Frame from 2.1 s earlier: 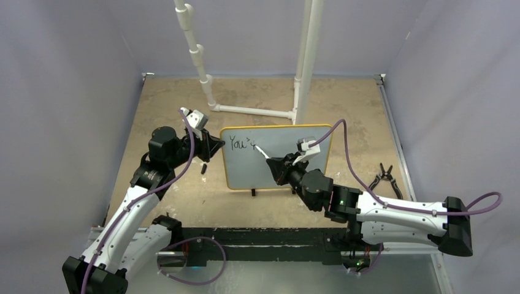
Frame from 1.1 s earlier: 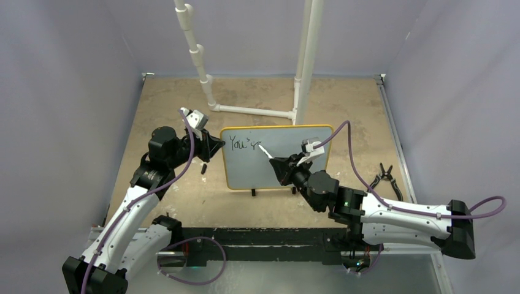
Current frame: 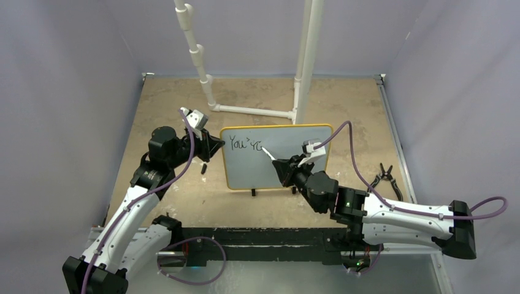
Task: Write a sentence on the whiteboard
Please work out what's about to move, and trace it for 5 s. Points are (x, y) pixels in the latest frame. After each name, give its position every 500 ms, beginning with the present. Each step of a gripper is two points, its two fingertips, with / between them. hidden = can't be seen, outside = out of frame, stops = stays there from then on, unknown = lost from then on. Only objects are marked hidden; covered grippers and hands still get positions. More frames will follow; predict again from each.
white marker pen: (271, 157) (267, 154) (268, 159) (271, 160) (276, 160) (284, 155) (285, 160) (286, 156) (282, 154) (284, 152) (284, 159)
robot's left gripper: (222, 140)/(224, 141) (222, 140)/(224, 141) (222, 140)/(224, 141) (222, 140)/(224, 141) (223, 140)/(224, 142) (218, 138)/(230, 146) (219, 110)/(235, 123) (251, 108)/(262, 123) (255, 112)/(262, 123) stops
robot's right gripper: (275, 159)/(277, 159) (271, 158)/(273, 157) (271, 162)/(273, 161) (274, 165)/(275, 164) (280, 162)/(282, 161) (289, 161)/(290, 160) (290, 164)/(292, 164) (291, 160)/(293, 159) (287, 158)/(289, 157) (288, 156)/(290, 155) (287, 163)/(289, 162)

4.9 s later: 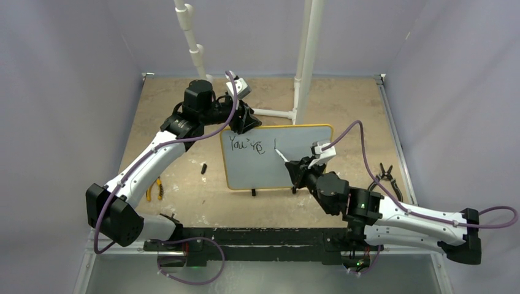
white marker pen: (284, 158) (285, 160) (287, 157) (287, 159) (288, 158) (288, 153) (294, 154) (294, 159) (296, 156) stops
robot's right gripper: (288, 161)/(289, 161) (289, 163)/(291, 163) (291, 159)/(293, 159) (290, 162)/(292, 162) (292, 161)/(294, 161) (292, 157)/(294, 156) (294, 158)/(296, 158) (297, 163)/(300, 162) (299, 158)/(301, 158) (303, 156)/(305, 155) (301, 162)/(303, 161)

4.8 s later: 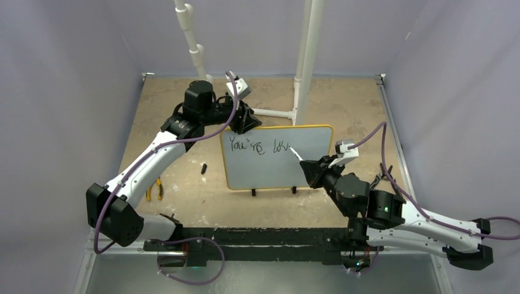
robot's right gripper: (302, 160)/(304, 160) (301, 164)/(303, 164) (305, 162)/(307, 162) (301, 162)/(303, 162) (302, 166)/(304, 166) (308, 163)/(310, 163) (310, 163)/(312, 163) (306, 162)/(308, 162) (306, 166)/(308, 166) (308, 162)/(310, 162) (310, 155)/(313, 155)

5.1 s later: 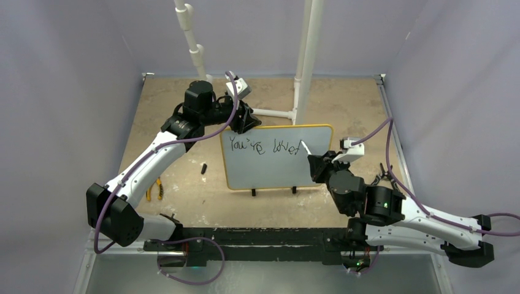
white marker pen: (308, 151) (307, 154) (307, 159) (306, 162) (307, 163) (304, 157) (304, 157) (305, 162) (308, 163) stops
robot's left gripper: (255, 112)/(261, 122) (255, 112)/(261, 122) (255, 112)/(261, 122) (254, 111)/(261, 122) (252, 109)/(260, 121) (251, 109)/(259, 120) (247, 107)/(257, 117) (217, 94)/(232, 98) (210, 96)/(227, 99) stops
robot's right gripper: (310, 154)/(313, 154) (309, 157)/(311, 157) (309, 162)/(311, 162) (309, 166)/(311, 166) (310, 167)/(312, 167) (308, 159)/(310, 159) (306, 160)/(308, 160) (310, 165)/(312, 165) stops

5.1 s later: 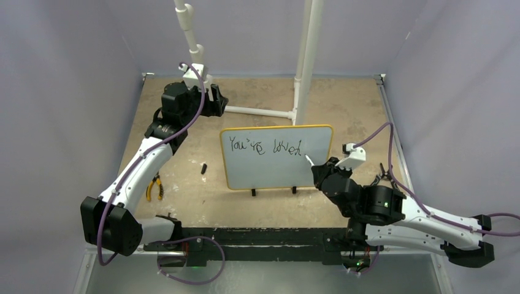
white marker pen: (312, 163) (312, 164) (311, 164) (310, 163) (299, 160) (281, 157) (266, 165) (253, 174) (246, 175) stops
robot's left gripper: (210, 96)/(227, 99) (210, 96)/(227, 99) (210, 96)/(227, 99) (210, 96)/(227, 99) (202, 95)/(220, 97) (187, 124)/(206, 123) (190, 140)/(208, 143) (216, 148)/(228, 156) (221, 149)/(230, 154) stops
robot's right gripper: (314, 166)/(316, 166) (314, 167)/(316, 167) (314, 167)/(316, 167) (313, 167)/(315, 168) (317, 159)/(319, 159) (285, 160)/(287, 159) (271, 169)/(272, 168) (257, 178)/(259, 177) (249, 180)/(251, 179) stops

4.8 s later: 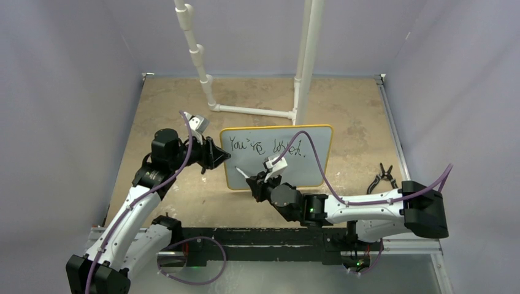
white marker pen: (245, 175) (243, 177) (243, 177) (244, 176) (245, 175) (246, 175) (248, 173) (251, 174) (251, 180) stops
robot's right gripper: (248, 178)/(249, 177) (246, 180)/(248, 179) (248, 181)/(250, 180) (248, 178)/(250, 177) (248, 179)/(250, 178) (249, 181)/(251, 180) (251, 177)/(253, 176) (254, 177)/(256, 176) (254, 183)/(256, 182) (255, 181)/(257, 180) (258, 182)/(260, 181)

